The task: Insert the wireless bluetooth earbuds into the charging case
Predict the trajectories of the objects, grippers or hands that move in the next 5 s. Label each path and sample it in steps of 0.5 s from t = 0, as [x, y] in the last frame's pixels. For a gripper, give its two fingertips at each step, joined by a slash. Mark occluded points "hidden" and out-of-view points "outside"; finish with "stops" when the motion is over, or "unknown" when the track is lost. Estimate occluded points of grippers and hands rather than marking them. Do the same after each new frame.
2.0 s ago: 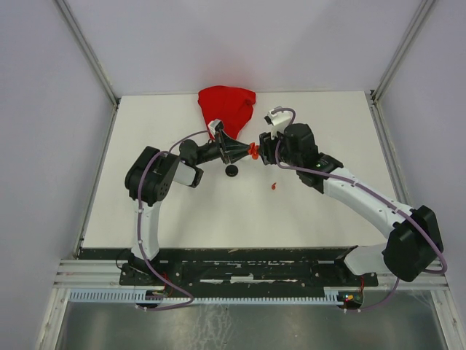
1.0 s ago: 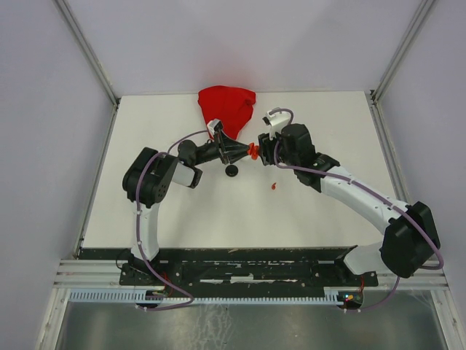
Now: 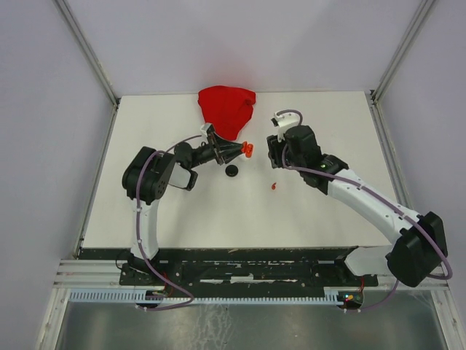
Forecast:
robot's left gripper: [245, 149]/[244, 146] [244, 153]/[243, 150] [241, 151]/[240, 148] [241, 151]/[240, 148] [240, 151]/[239, 148] [238, 150]/[237, 147] stops
robot's right gripper: [269, 154]/[280, 150] [269, 179]/[281, 175] [265, 188]/[276, 185] [264, 194]/[276, 190] [260, 194]/[275, 190] [257, 192]/[272, 189] [253, 190]/[268, 187] [251, 187]/[266, 184] [255, 179]/[269, 175] [261, 177]/[271, 175] [263, 180]/[272, 178]

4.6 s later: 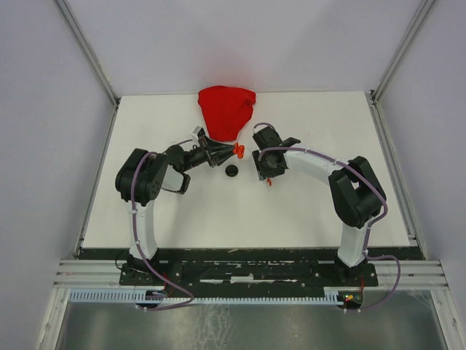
orange charging case: [239, 150] [239, 150] [238, 150] [238, 150] [238, 150] [238, 150] [240, 152] [244, 152] [246, 151] [249, 149] [250, 147]
robot's left gripper: [236, 150]/[235, 147] [235, 150]/[234, 147] [235, 150]/[234, 147] [235, 150]/[234, 147] [235, 150]/[234, 147] [235, 150]/[234, 147] [237, 152]/[236, 149] [241, 152]/[240, 149] [243, 151]/[242, 148] [246, 149]/[245, 146] [248, 147]/[247, 143]
robot's right gripper: [262, 178]/[271, 176] [263, 180]/[272, 178] [265, 181]/[272, 179] [265, 180]/[271, 179] [267, 180]/[269, 179] [267, 167]/[269, 166] [266, 143]/[268, 142] [259, 138]/[261, 137] [255, 134]/[257, 132] [255, 136]/[256, 134] [254, 139]/[255, 138]

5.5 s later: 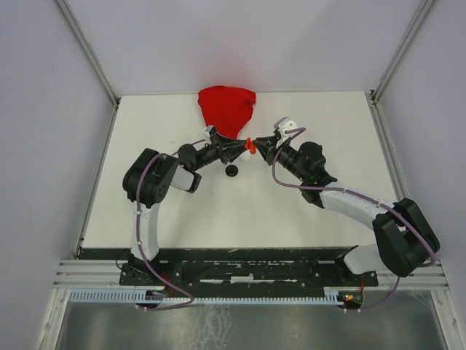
robot's right gripper: [254, 141]/[255, 139] [254, 141]/[255, 140] [254, 142]/[255, 140] [254, 142]/[255, 141] [254, 142]/[256, 140] [252, 144]/[258, 139] [255, 137]/[270, 127] [273, 133]/[295, 129] [274, 161]/[297, 155] [253, 162]/[273, 149] [250, 155]/[270, 143]

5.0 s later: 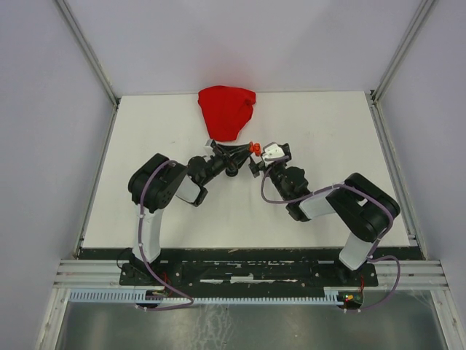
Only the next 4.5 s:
orange charging case: [255, 148] [253, 151] [240, 158] [229, 169] [224, 183] [220, 187] [218, 188] stops
robot's left gripper: [253, 149]/[251, 146] [251, 154]/[249, 150] [232, 155]/[230, 152] [226, 173]/[226, 170] [220, 185]/[221, 182] [216, 188]/[217, 186] [214, 189]/[215, 186] [210, 192]/[214, 186] [193, 190]/[199, 180] [160, 167]/[171, 153]
robot's right gripper: [250, 155]/[270, 143] [262, 149]/[285, 139] [278, 139]/[303, 133] [278, 148]/[302, 142] [277, 151]/[302, 145] [276, 150]/[301, 144] [276, 151]/[300, 145] [275, 151]/[299, 145] [275, 150]/[299, 144] [288, 151]/[312, 152]

